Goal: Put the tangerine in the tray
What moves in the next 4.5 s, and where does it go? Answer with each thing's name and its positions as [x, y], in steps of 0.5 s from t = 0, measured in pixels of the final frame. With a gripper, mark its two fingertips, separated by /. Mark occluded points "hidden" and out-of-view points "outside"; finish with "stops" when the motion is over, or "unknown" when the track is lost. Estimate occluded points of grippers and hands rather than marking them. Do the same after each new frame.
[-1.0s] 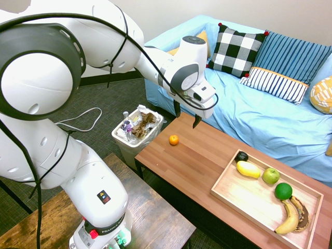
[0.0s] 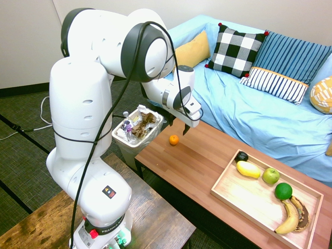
orange tangerine: [174, 140] [174, 140] [174, 140] [196, 137] [218, 135] [236, 144] [245, 177] [250, 195] stops
robot gripper: [171, 126]/[183, 135] [167, 134]/[178, 142] [168, 139]/[179, 146] [191, 136]/[200, 143] [214, 132]/[222, 140] [233, 141]/[239, 149] [242, 174]/[248, 182] [247, 190]/[252, 200] [245, 189]/[252, 200] [243, 187]/[251, 200]

